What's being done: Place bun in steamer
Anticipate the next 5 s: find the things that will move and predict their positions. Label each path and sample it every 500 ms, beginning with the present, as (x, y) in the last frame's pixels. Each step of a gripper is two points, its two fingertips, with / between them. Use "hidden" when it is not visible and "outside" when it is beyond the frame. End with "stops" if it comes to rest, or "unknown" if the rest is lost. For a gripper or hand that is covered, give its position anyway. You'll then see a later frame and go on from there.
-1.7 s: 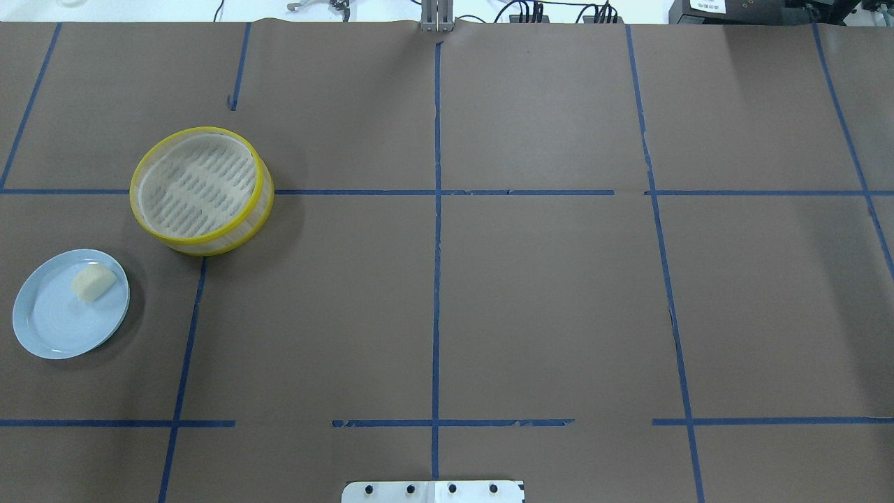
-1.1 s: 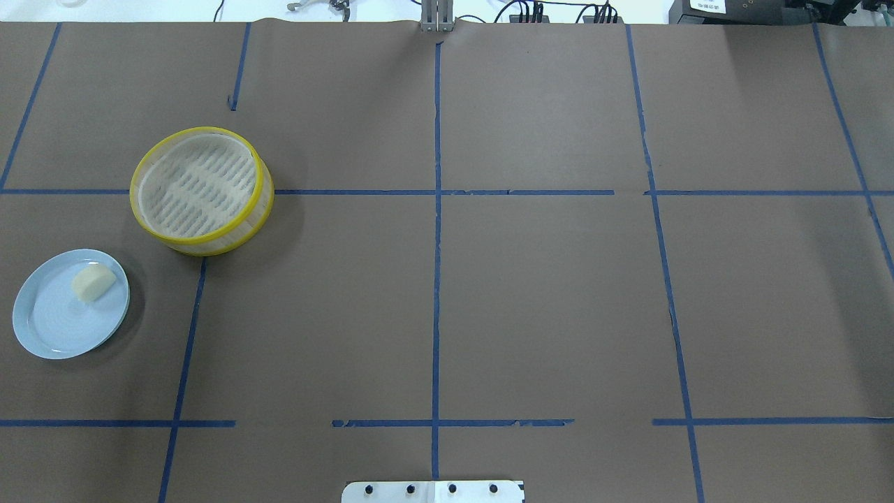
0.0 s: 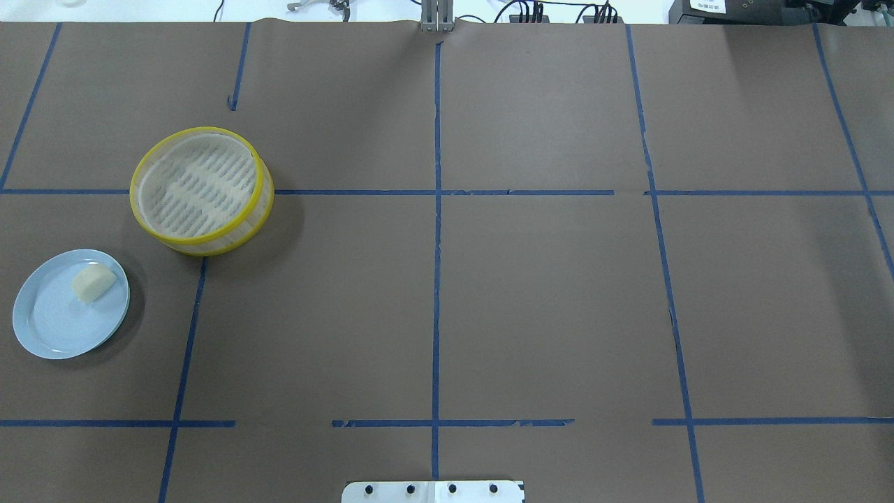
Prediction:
robot's left gripper: outside outside (14, 223)/(70, 229) (43, 242)/(96, 251) (47, 257)/(98, 266) (54, 266)/(104, 276) (57, 273)/(107, 282) (60, 277)/(109, 287) (69, 279)/(107, 287) (84, 282)/(99, 285) (86, 282)/(96, 284)

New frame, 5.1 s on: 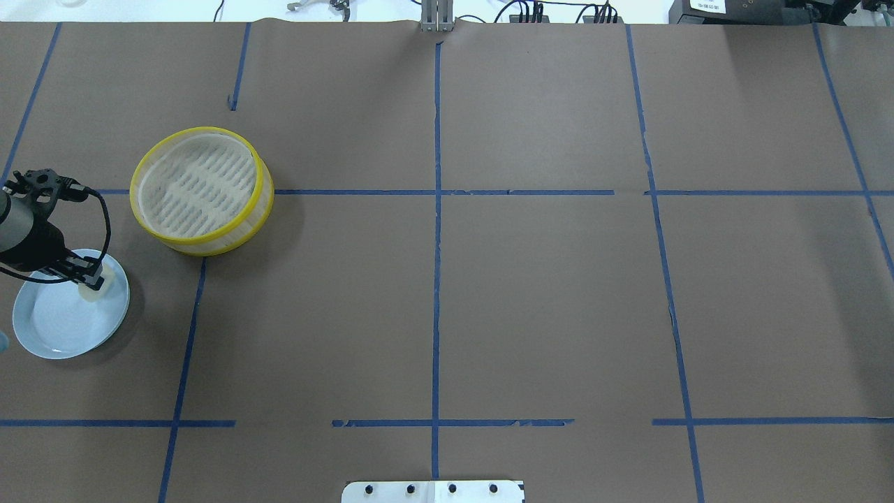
white bun: (95, 282) (50, 270) (45, 188) (113, 127) (177, 168) (197, 182) stops
robot's left gripper: (86, 282)/(97, 284) (47, 275)/(59, 277) (22, 172)/(36, 174) (114, 122)/(125, 124) (195, 171)/(204, 172) (192, 184)/(203, 186) (186, 182)/(205, 186) (166, 166)/(214, 176) (69, 104)/(125, 118) outside outside

